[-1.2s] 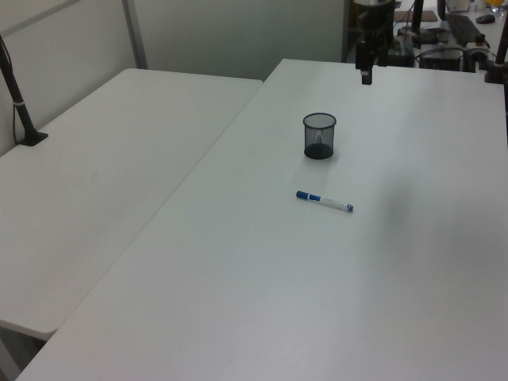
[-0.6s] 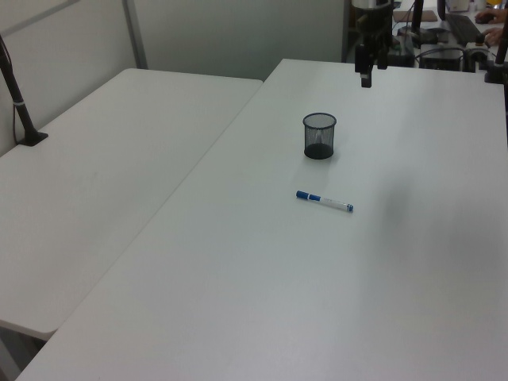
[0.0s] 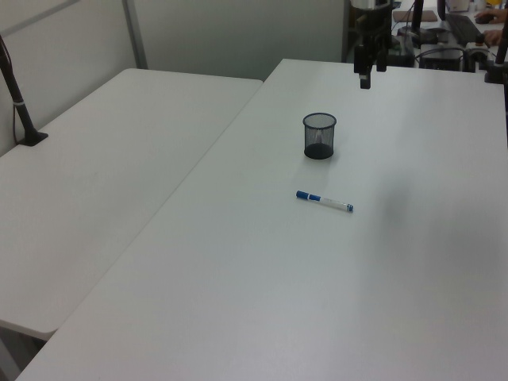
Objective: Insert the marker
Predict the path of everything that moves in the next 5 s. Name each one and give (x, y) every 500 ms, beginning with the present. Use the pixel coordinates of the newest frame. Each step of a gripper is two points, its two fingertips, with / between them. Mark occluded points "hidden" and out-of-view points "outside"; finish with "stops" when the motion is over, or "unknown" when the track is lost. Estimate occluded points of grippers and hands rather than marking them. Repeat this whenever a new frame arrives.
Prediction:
blue and white marker: (325, 202) (325, 202) (325, 202) (325, 202) (325, 202) (325, 201) (324, 195) (311, 173) (315, 112) (311, 72) (312, 81)
gripper: (380, 72)/(365, 88) (377, 78)/(365, 94) (350, 109)/(337, 125) (332, 138)/(317, 154) (323, 173)/(309, 191) (317, 190)/(308, 201) (311, 192)/(308, 197) (295, 168)/(292, 172) (301, 101)/(297, 104) (298, 58)/(295, 61) (301, 72)/(297, 74)

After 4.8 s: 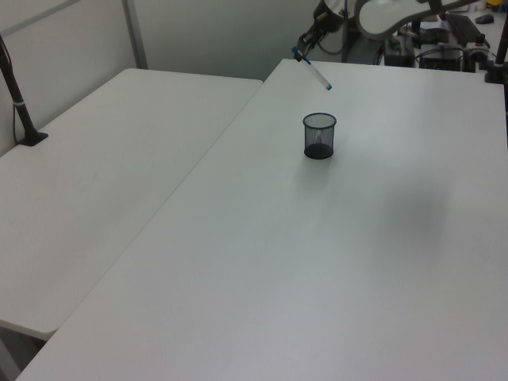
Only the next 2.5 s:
blue and white marker: (312, 68) (312, 96) (315, 121) (317, 130) stops
gripper: (301, 57)/(298, 60) (301, 87)/(298, 90) (300, 97)/(296, 100) (312, 84)/(294, 95) (336, 77)/(316, 89) (367, 68)/(352, 83)

